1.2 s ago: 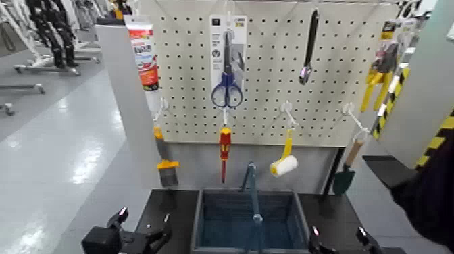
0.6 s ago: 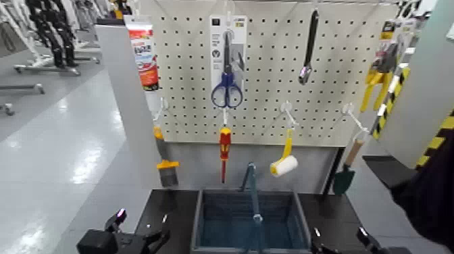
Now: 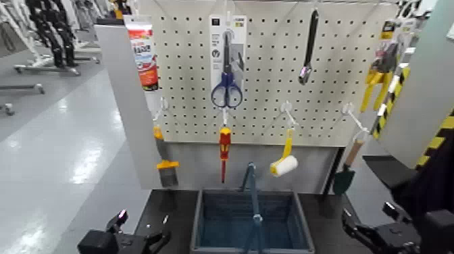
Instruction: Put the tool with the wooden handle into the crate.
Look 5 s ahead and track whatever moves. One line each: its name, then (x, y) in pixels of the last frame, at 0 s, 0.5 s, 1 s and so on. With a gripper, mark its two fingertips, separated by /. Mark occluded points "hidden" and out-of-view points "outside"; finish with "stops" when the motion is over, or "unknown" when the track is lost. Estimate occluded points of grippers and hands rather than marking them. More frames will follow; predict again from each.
green trowel with wooden handle: (346, 171) (346, 171) (346, 171) (346, 171) (346, 171) (346, 172) (347, 173) (347, 174) (347, 177) (347, 182) (347, 187)
robot's right gripper: (343, 217)/(385, 209) (351, 202)/(389, 189) (358, 192)/(393, 177) (354, 182)/(383, 167) (344, 174)/(368, 159) (336, 166)/(352, 155) (339, 155)/(341, 153) (340, 155)/(342, 154) (337, 154)/(338, 153) (341, 156)/(342, 156) (345, 163)/(347, 163)

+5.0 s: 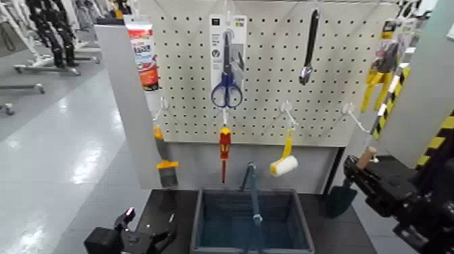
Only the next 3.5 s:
green trowel with wooden handle: (347, 187) (327, 190) (307, 194) (284, 210) (267, 228) (256, 238) (252, 241) (252, 241)
robot's right gripper: (345, 163)/(347, 163) (336, 165)/(338, 165) (311, 170)/(312, 170) (283, 184)/(284, 183) (274, 189)/(285, 187) (281, 192)/(305, 187) (300, 192)/(335, 190) (310, 213)/(354, 211)

